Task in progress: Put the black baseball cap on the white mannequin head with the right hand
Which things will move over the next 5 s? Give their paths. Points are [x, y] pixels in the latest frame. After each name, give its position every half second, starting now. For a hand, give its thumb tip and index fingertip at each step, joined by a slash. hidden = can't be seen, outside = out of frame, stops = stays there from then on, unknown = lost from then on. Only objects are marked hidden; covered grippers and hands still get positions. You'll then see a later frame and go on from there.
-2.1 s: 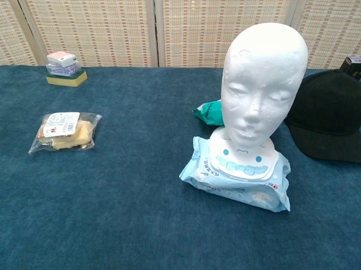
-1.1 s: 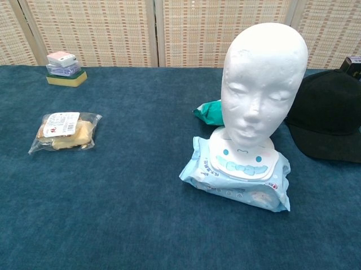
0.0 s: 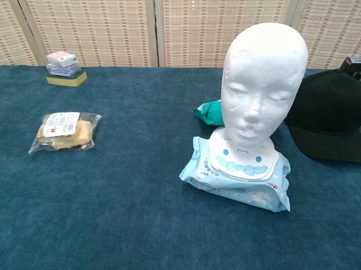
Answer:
black baseball cap: [332, 114] [332, 114] [332, 114] [332, 114] [333, 110] [335, 101] [336, 90] [338, 81] [340, 77] [341, 76] [343, 74]
right robot hand: outside outside [348, 165]/[350, 141] [342, 164]/[344, 140] [342, 160]/[344, 135] [347, 145]/[349, 117] [354, 126]/[356, 102] outside outside outside outside

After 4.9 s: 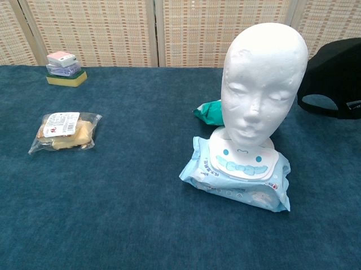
black baseball cap: [343, 75] [345, 67] [347, 40] [322, 10] [290, 4] [277, 11] [280, 21] [277, 31] [276, 43] [273, 38] [275, 53]
right robot hand: outside outside outside outside outside outside outside [321, 0]/[320, 0] [311, 16]/[310, 3] [299, 48]/[300, 35] [290, 71]/[290, 59]

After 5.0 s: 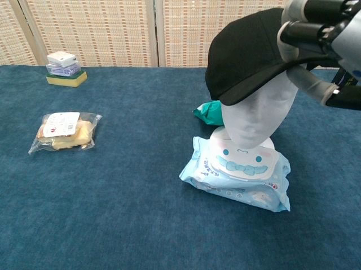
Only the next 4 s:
black baseball cap: [275, 53] [274, 61] stops
right robot hand: [290, 71]/[290, 59] [281, 94]/[281, 83] [292, 92]/[278, 70] [309, 92]/[266, 32] [346, 93]/[322, 29] outside outside outside outside

